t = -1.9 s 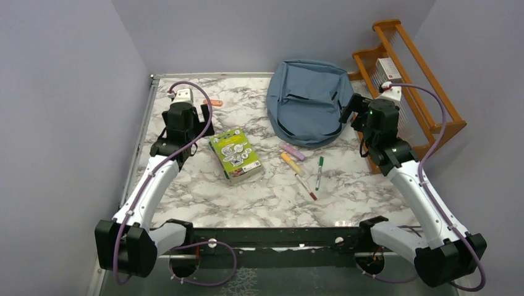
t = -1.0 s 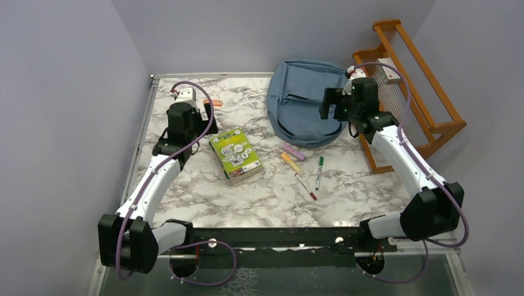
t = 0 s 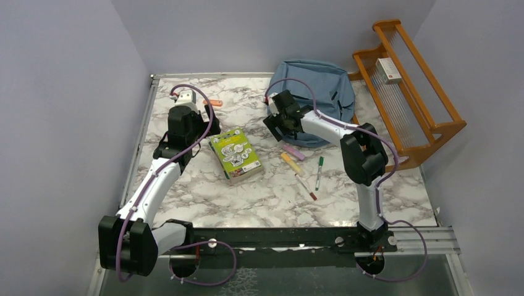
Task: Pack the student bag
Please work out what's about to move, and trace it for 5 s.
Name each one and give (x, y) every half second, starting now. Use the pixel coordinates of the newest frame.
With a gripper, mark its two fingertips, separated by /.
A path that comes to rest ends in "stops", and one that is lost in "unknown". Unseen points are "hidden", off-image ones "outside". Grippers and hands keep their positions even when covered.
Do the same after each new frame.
blue backpack: (310, 103) (310, 103) (309, 102) (300, 96) (294, 93) (294, 91) (296, 87) (299, 83) (292, 90) (287, 98) (286, 101)
robot's left gripper: (195, 124)/(218, 120) (196, 124)/(219, 121) (197, 125)/(220, 122) (218, 108)/(240, 108) (252, 99)/(272, 100) (266, 103)/(282, 104) (277, 104)/(285, 105) (283, 95)/(283, 95) (273, 88)/(273, 88) (261, 108)/(261, 108) (260, 109)/(260, 109)
robot's right gripper: (278, 136)/(292, 124) (283, 132)/(287, 129) (286, 124)/(286, 124) (278, 87)/(278, 87) (270, 77)/(271, 77) (271, 74)/(272, 74) (274, 70)/(274, 70) (291, 67)/(299, 69) (308, 101)/(322, 102) (300, 120)/(310, 120) (297, 122)/(306, 121)

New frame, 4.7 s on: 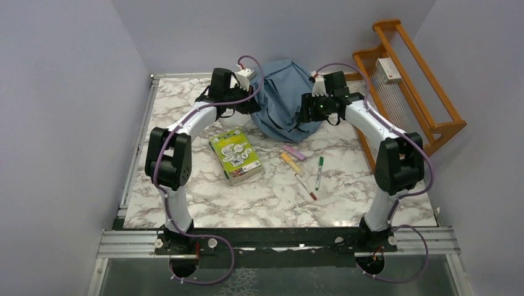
robot's right gripper: (298, 121)/(307, 120) (297, 122)/(306, 123) (294, 118)/(301, 121) (294, 123)/(300, 125) (297, 124)/(298, 124) (298, 116)/(298, 116) (293, 117)/(293, 117) (280, 116)/(280, 116) (278, 110)/(278, 110) (281, 107)/(281, 107) (284, 115)/(284, 115)

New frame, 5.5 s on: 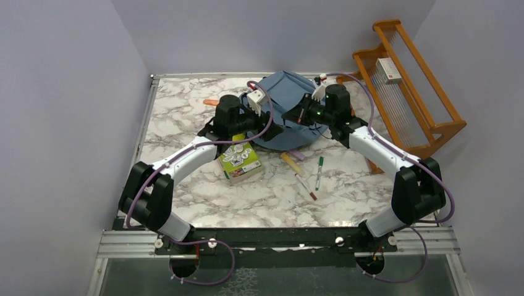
robot's left gripper: (274, 120)/(284, 129) (283, 115)/(290, 122) (289, 118)/(289, 118) (287, 120)/(287, 120) (284, 124)/(284, 124) (284, 125)/(284, 125) (284, 125)/(284, 125) (277, 122)/(277, 122) (243, 97)/(243, 97) (243, 96)/(243, 96) (248, 100)/(248, 100)
robot's right gripper: (283, 116)/(283, 116) (281, 115)/(281, 115) (283, 112)/(284, 112) (300, 112)/(309, 114) (296, 132)/(307, 127) (286, 131)/(293, 120) (283, 137)/(287, 128) (287, 134)/(287, 134) (294, 127)/(294, 127) (295, 129)/(302, 121) (254, 119)/(262, 107)

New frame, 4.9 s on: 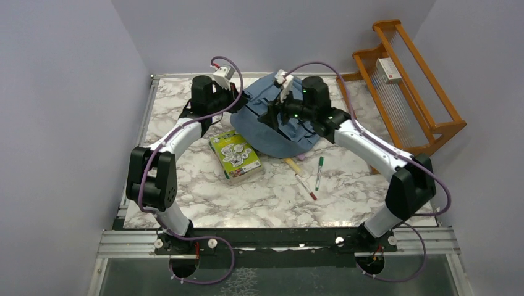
blue backpack: (277, 115) (279, 116) (280, 117) (283, 119) (287, 122) (289, 125) (289, 124) (288, 119) (287, 115) stops
robot's left gripper: (248, 100)/(248, 100) (249, 99)/(249, 99) (249, 100)/(249, 100) (250, 92)/(250, 92) (249, 91)/(249, 91) (252, 99)/(252, 99) (251, 100)/(251, 100) (236, 82)/(244, 82) (236, 109)/(248, 108) (246, 116)/(259, 112) (257, 117)/(259, 117)
robot's right gripper: (259, 118)/(267, 107) (245, 117)/(254, 107) (249, 115)/(249, 115) (258, 119)/(258, 119) (268, 123)/(268, 123) (275, 127)/(275, 127) (279, 122)/(279, 122) (274, 106)/(274, 106) (263, 97)/(263, 97) (258, 95)/(258, 95) (257, 99)/(257, 99)

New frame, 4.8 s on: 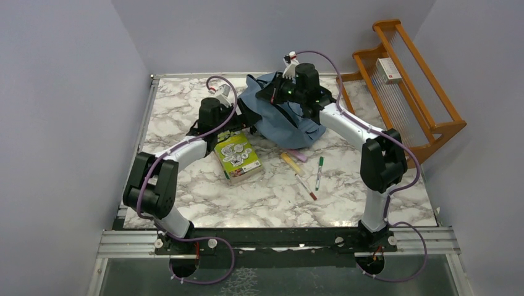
robot's left gripper: (249, 120)/(261, 116) (259, 117)/(259, 117) (259, 118)/(259, 118) (259, 118)/(259, 118) (259, 119)/(259, 119) (257, 101)/(257, 101) (240, 98)/(241, 98) (227, 105)/(238, 104) (221, 97)/(239, 96) (236, 100)/(244, 100) (239, 106)/(239, 106)
robot's right gripper: (256, 95)/(256, 95) (262, 96)/(265, 96) (271, 99)/(280, 93) (271, 111)/(279, 103) (275, 109)/(275, 109) (280, 93)/(280, 93) (285, 92)/(285, 92) (286, 91)/(286, 91) (291, 94)/(291, 94) (297, 95)/(297, 95) (317, 94)/(317, 94)

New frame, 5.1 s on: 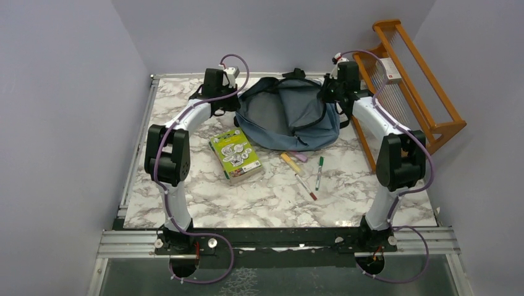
robot's left gripper: (239, 106)/(239, 106) (243, 106)/(243, 106) (245, 105)/(245, 105) (247, 105)/(247, 105) (247, 105)/(247, 105) (247, 105)/(247, 105) (247, 105)/(247, 105) (248, 103)/(248, 103) (247, 86)/(247, 86) stops
robot's right gripper: (319, 96)/(320, 96) (318, 109)/(327, 109) (304, 86)/(315, 81) (263, 94)/(271, 79) (270, 106)/(276, 93) (274, 117)/(280, 101) (280, 108)/(285, 96) (282, 96)/(282, 95) (313, 76)/(314, 76) (314, 96)/(315, 96) (313, 99)/(323, 99)

